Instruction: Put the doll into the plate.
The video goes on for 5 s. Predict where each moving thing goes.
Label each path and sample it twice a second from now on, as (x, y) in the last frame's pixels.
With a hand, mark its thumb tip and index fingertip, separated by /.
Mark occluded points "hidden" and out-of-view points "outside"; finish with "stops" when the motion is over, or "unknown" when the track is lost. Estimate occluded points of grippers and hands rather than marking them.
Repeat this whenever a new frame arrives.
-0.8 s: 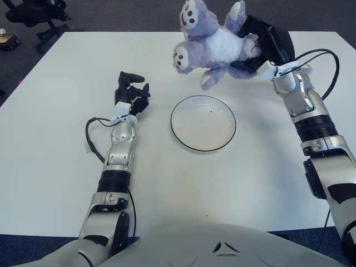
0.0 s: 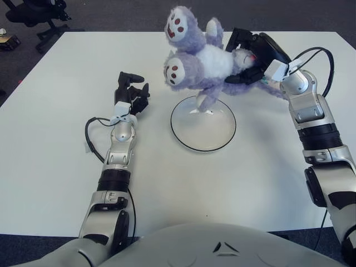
purple plush rabbit doll: (221, 65) (219, 78) (216, 88) (211, 95) (209, 104) (209, 110) stops
right robot hand: (225, 80)/(226, 52) (224, 90)/(221, 61) (222, 100)/(218, 72) (220, 105)/(214, 78) (220, 106)/(208, 78) (226, 100)/(207, 70) (236, 91)/(212, 59) (247, 76)/(221, 42) (259, 41)/(246, 11) (251, 40)/(261, 20) (259, 55)/(274, 38)

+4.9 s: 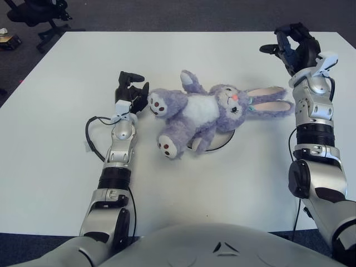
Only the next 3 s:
right robot hand: (260, 50)/(275, 32) (256, 77)/(270, 64) (256, 85)/(269, 71) (258, 86)/(270, 72) (258, 91)/(268, 75) stops

